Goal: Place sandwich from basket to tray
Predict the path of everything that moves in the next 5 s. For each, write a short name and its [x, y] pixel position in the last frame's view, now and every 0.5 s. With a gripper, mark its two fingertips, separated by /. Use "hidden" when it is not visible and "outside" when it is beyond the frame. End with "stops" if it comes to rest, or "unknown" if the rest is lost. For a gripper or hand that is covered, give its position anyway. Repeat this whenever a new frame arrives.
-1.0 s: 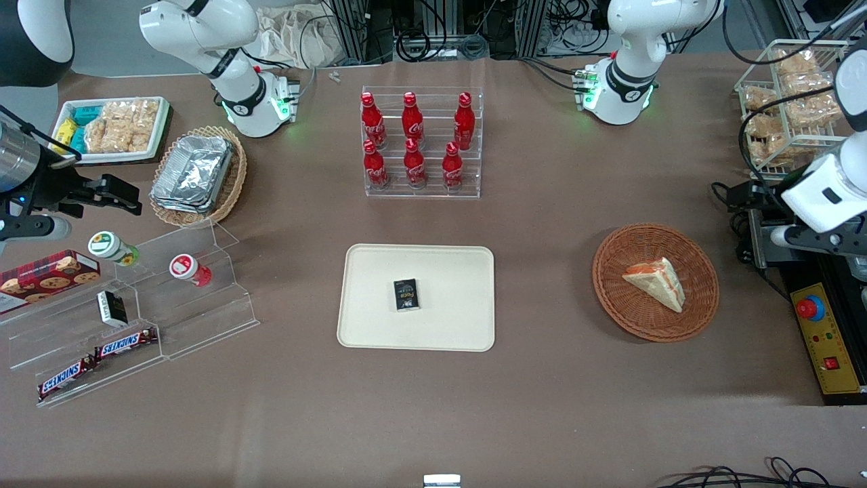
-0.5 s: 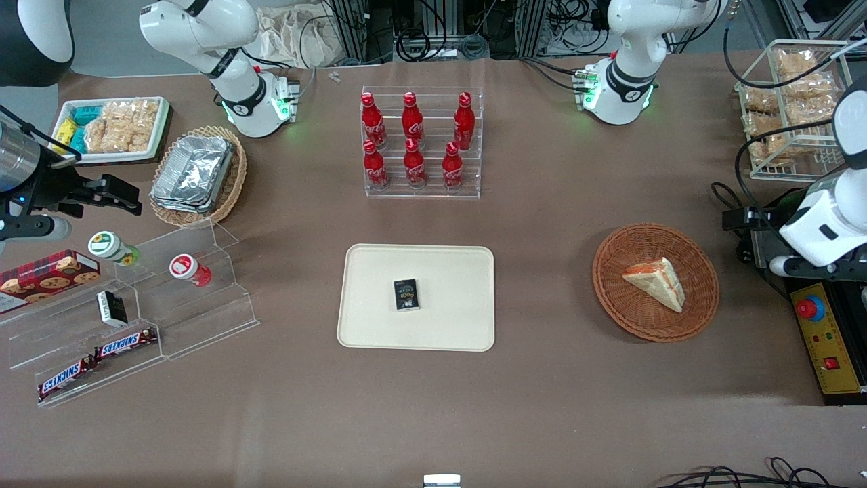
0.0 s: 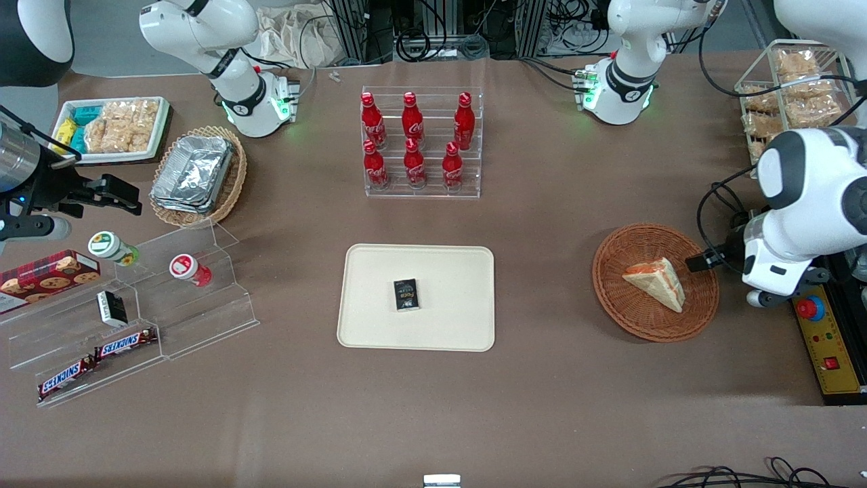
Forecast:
gripper: [695, 269]/[733, 252] [686, 281]/[708, 251] [674, 286]/[694, 256] [671, 290]/[690, 259] [673, 294]/[692, 263] [649, 290]/[668, 264] [663, 291]/[670, 279] [670, 289]/[678, 283] [548, 280]/[557, 278] [483, 305]/[491, 304] [475, 306]/[481, 305]

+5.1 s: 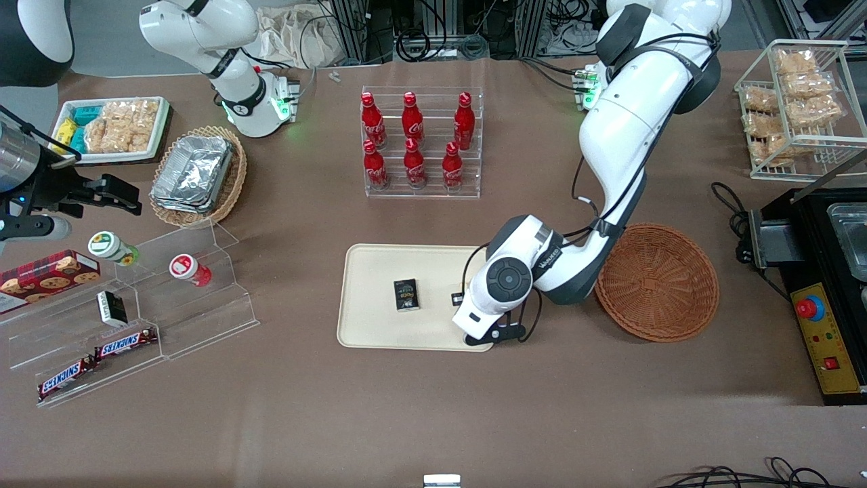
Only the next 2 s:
gripper: [473, 305]/[480, 304] [460, 303]/[486, 297] [523, 313]/[563, 298] [622, 291]/[665, 275] [671, 252]/[717, 243]

